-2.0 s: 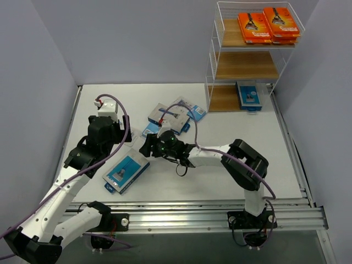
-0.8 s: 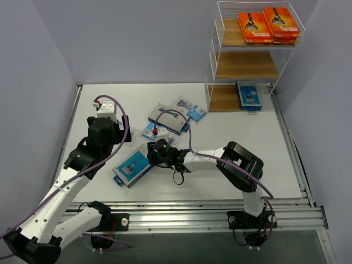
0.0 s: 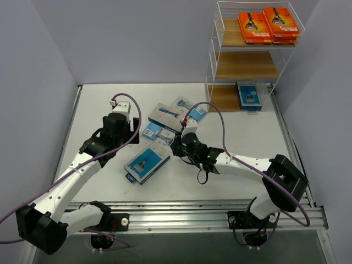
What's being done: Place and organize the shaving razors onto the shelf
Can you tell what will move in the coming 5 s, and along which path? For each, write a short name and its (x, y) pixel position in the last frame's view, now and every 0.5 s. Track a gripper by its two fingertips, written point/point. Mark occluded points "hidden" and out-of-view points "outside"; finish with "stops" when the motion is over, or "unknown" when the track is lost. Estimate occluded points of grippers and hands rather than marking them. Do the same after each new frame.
blue-front razor box: (147, 164) (147, 164) (147, 164) (147, 164) (150, 165) (152, 167) (152, 169) (151, 169) (149, 170) (144, 173) (144, 173)
robot's left gripper: (118, 132)/(136, 133) (126, 140)/(126, 140) (124, 148)/(124, 148) (128, 153)/(128, 153) (137, 156)/(137, 156) (143, 159)/(143, 159) (150, 160)/(150, 160) (144, 149)/(144, 149) (127, 137)/(128, 137) (109, 134)/(130, 134) (108, 134)/(128, 134)
robot's right gripper: (171, 146)/(175, 146) (169, 160)/(170, 160) (165, 165)/(166, 165) (162, 164)/(164, 164) (165, 162)/(166, 162) (170, 161)/(171, 161) (164, 155)/(165, 155) (165, 157)/(166, 157) (150, 154)/(151, 154) (145, 148)/(150, 149) (165, 157)/(172, 158)

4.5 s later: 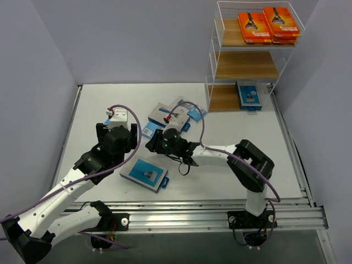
blue-front razor box: (144, 173) (144, 173) (144, 173) (144, 173) (144, 173) (143, 173) (142, 173) (148, 170) (153, 167) (174, 164) (197, 157)
robot's right gripper: (146, 146)/(151, 147) (166, 160)/(173, 161) (170, 177)/(177, 179) (163, 183)/(170, 185) (157, 182)/(164, 185) (158, 182)/(162, 185) (159, 181)/(161, 182) (160, 181)/(161, 182) (168, 172)/(169, 172) (193, 166)/(194, 166) (211, 166)/(212, 167)

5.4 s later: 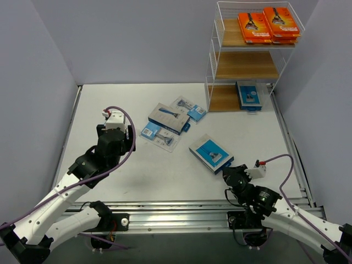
blue-front razor box: (212, 154) (214, 152) (221, 142) (228, 130) (228, 117) (231, 116) (232, 116) (233, 117) (234, 117) (235, 113) (230, 111)
robot's left gripper: (113, 135)/(131, 135) (114, 135)/(132, 136) (113, 135)/(132, 136) (115, 135)/(134, 137) (117, 136)/(135, 137) stops
robot's right gripper: (224, 168)/(225, 169) (224, 169)/(225, 170) (231, 157)/(232, 158) (239, 141)/(241, 143) (242, 127)/(243, 128) (247, 127)/(248, 128) (249, 126)/(250, 127) (249, 126)/(249, 127) (248, 128)/(249, 129) (244, 122)/(244, 124) (239, 121)/(240, 123)

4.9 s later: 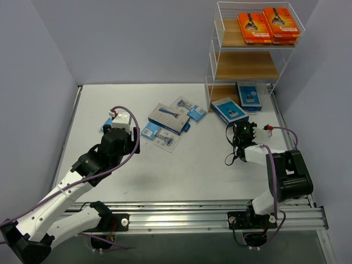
blue-front razor box: (230, 112) (229, 109) (227, 106) (226, 103) (226, 104) (226, 104) (227, 104) (226, 103) (226, 101) stops
robot's right gripper: (239, 122)/(240, 123) (238, 123)/(238, 125) (232, 119)/(232, 120) (226, 109)/(227, 118) (231, 107)/(233, 118) (230, 113)/(233, 124) (232, 113)/(235, 124) (231, 115)/(233, 119) (231, 114)/(231, 115) stops

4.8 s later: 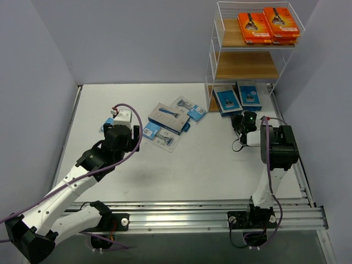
robot's right gripper: (232, 114)/(232, 116) (227, 113)/(227, 114) (228, 113)/(228, 114) (229, 111)/(228, 112) (230, 109)/(229, 110) (230, 109)/(230, 110) (230, 108)/(229, 113) (231, 106)/(230, 112) (234, 105)/(233, 112) (223, 109)/(226, 116) (210, 125)/(214, 131)

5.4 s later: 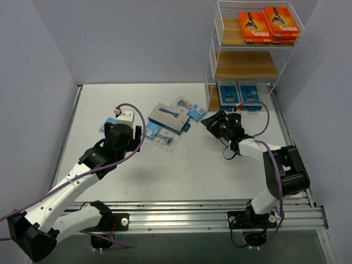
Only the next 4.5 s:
grey razor box: (169, 119) (169, 119) (168, 118) (167, 117) (167, 118) (172, 119) (185, 127) (192, 142) stops
clear razor blister pack: (160, 136) (160, 136) (160, 136) (160, 136) (160, 137) (160, 137) (159, 139) (156, 145) stops
robot's left gripper: (117, 136)/(136, 138) (119, 137)/(138, 139) (122, 138)/(141, 141) (123, 138)/(141, 141) (122, 138)/(141, 141) (120, 138)/(139, 141) (118, 138)/(137, 141) (117, 138)/(136, 141) (122, 137)/(141, 142) (125, 136)/(144, 141)
robot's right gripper: (202, 122)/(207, 127) (188, 132)/(193, 137) (183, 123)/(187, 129) (183, 123)/(185, 126) (182, 124)/(182, 125) (188, 124)/(189, 125) (205, 126)/(205, 127) (214, 149)/(216, 151) (215, 146)/(223, 154) (211, 146)/(219, 153)

